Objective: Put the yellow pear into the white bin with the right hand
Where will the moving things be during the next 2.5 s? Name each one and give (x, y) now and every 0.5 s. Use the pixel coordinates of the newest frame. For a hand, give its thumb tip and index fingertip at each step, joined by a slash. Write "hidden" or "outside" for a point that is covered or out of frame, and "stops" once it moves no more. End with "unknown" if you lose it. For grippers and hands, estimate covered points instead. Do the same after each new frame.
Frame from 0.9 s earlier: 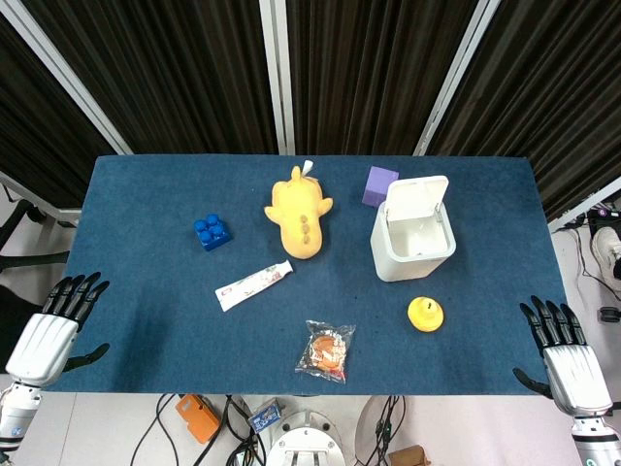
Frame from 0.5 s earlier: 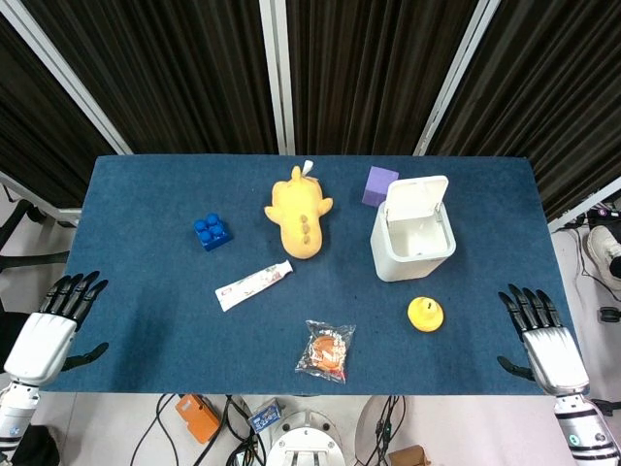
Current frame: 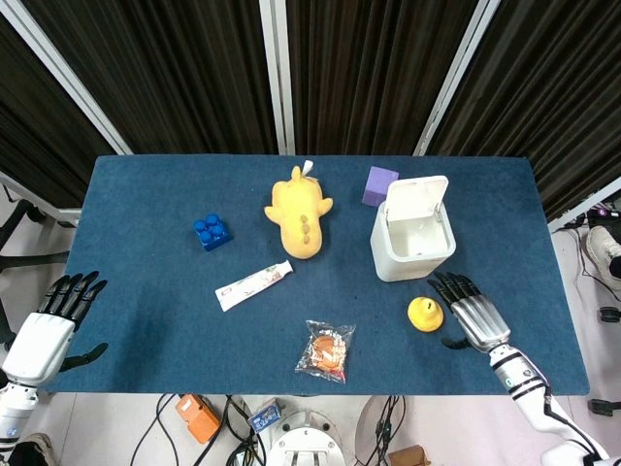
yellow pear: (425, 314) (423, 317) (438, 299) (443, 248) (417, 243) (412, 239)
left robot hand: (107, 345)/(106, 282) (106, 346)/(105, 282) (103, 345)/(101, 282) (100, 343)/(97, 279) stops
right robot hand: (442, 340)/(428, 281) (429, 336)/(420, 299) (445, 319)/(436, 282) (445, 271)/(443, 230) (438, 266)/(439, 205) (482, 327)/(488, 262)

